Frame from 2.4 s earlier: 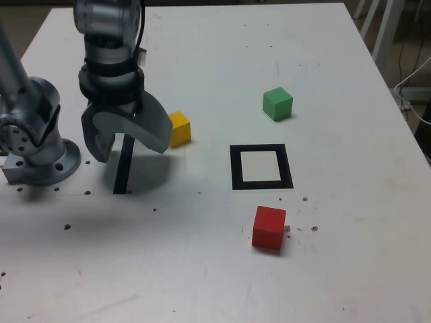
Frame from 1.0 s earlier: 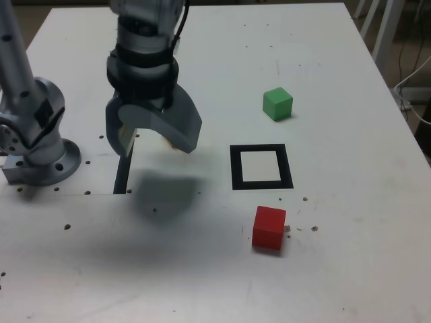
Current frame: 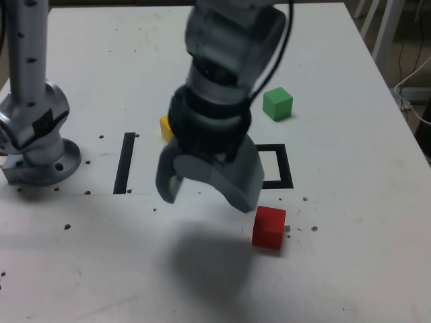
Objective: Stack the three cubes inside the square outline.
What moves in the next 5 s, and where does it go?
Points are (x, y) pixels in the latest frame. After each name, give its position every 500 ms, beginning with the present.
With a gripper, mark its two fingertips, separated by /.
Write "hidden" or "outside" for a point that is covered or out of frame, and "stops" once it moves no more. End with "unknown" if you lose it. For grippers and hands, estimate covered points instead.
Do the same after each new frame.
red cube: (269, 228) (269, 228) (269, 228) (262, 225) (256, 222) (253, 206) (256, 172) (256, 153) (256, 154) (260, 160) (262, 161)
gripper: (244, 214)/(179, 188) (269, 236)/(203, 207) (286, 250)/(224, 219) (273, 251)/(232, 229) (255, 241)/(235, 230) (253, 236)/(234, 226) (259, 190)/(240, 182) (258, 167)/(240, 162) (263, 172)/(245, 166) (274, 177)/(248, 170) (297, 183)/(242, 168)

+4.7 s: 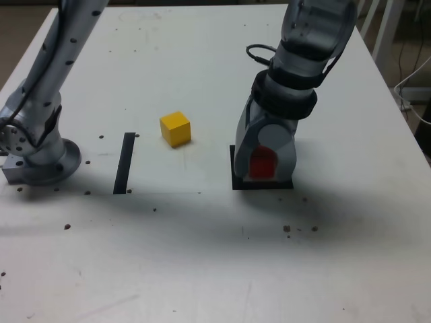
yellow cube: (176, 129) (176, 129) (176, 129) (176, 129) (176, 129) (176, 129) (177, 130) (187, 128) (204, 122) (226, 122) (247, 131)
gripper: (297, 182)/(246, 168) (295, 173)/(239, 158) (239, 128)/(182, 119) (212, 128)/(160, 125) (197, 137)/(147, 133) (197, 149)/(152, 142) (176, 148)/(160, 145) (179, 148)/(164, 145) (203, 141)/(186, 137) (228, 142)/(210, 136) (253, 155)/(235, 148)

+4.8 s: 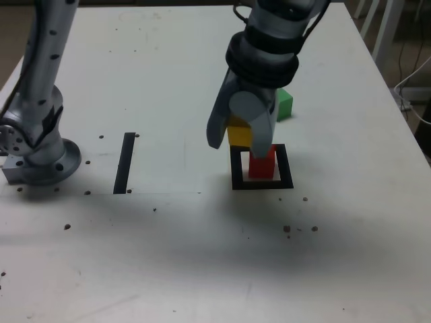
yellow cube: (242, 128) (256, 137) (261, 141) (260, 143) stops
gripper: (244, 151)/(226, 144) (259, 161)/(241, 153) (263, 166)/(245, 158) (293, 181)/(238, 158) (297, 178)/(240, 156) (289, 143)/(233, 126) (292, 114)/(240, 102) (304, 104)/(255, 97) (299, 113)/(254, 106) (272, 116)/(257, 113) (273, 116)/(259, 113)

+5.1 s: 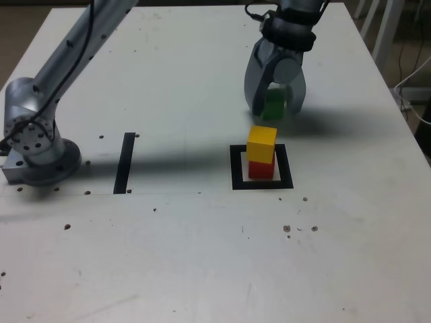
green cube: (273, 104) (270, 97) (266, 87) (259, 90) (261, 100) (261, 110) (259, 116) (259, 119) (267, 124) stops
gripper: (273, 116)/(259, 114) (274, 113)/(259, 110) (272, 101)/(256, 98) (265, 102)/(247, 98) (269, 115)/(251, 110) (270, 126)/(251, 121) (267, 132)/(248, 126) (266, 135)/(247, 129) (307, 146)/(247, 127) (307, 139)/(246, 120) (275, 96)/(212, 83)

